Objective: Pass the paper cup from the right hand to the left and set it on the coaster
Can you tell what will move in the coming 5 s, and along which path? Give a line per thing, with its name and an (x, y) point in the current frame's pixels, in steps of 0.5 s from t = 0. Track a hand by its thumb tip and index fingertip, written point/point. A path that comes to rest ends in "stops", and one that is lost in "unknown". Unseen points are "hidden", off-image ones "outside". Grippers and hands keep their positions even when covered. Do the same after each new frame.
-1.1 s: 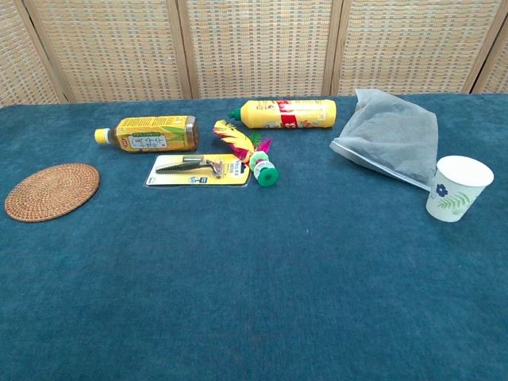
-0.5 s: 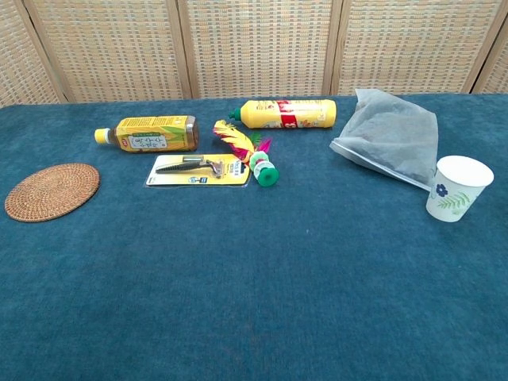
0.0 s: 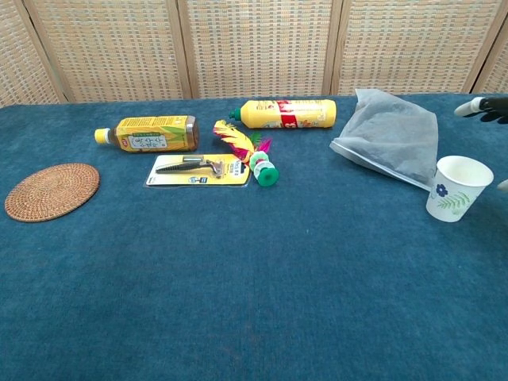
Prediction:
white floral paper cup: (459, 187) (458, 188) (438, 187) (347, 178) (254, 196) (239, 212) (239, 212) (239, 212) (239, 212) (239, 212) (235, 211)
right robot hand: (498, 187)/(456, 113) (468, 204)/(433, 152) (439, 199)/(416, 159) (353, 191)/(325, 150) (257, 208)/(231, 166) (251, 221)/(211, 163) (371, 155)/(323, 73) outside outside outside outside
left robot hand: outside outside outside outside outside outside outside outside (150, 209)/(229, 133) (201, 221)/(278, 154) (221, 238)/(292, 180)

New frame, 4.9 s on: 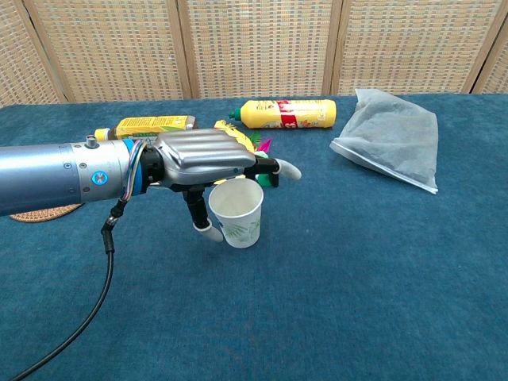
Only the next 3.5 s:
white floral paper cup: (237, 212) (228, 206) (140, 136) (50, 158) (21, 168) (33, 165) (42, 167) (44, 167)
left robot hand: (221, 240)/(299, 176) (221, 232)/(265, 197) (138, 157)/(175, 123) (49, 174)/(83, 144) (23, 182)/(52, 154) (38, 177)/(64, 149) (40, 179)/(78, 130) outside

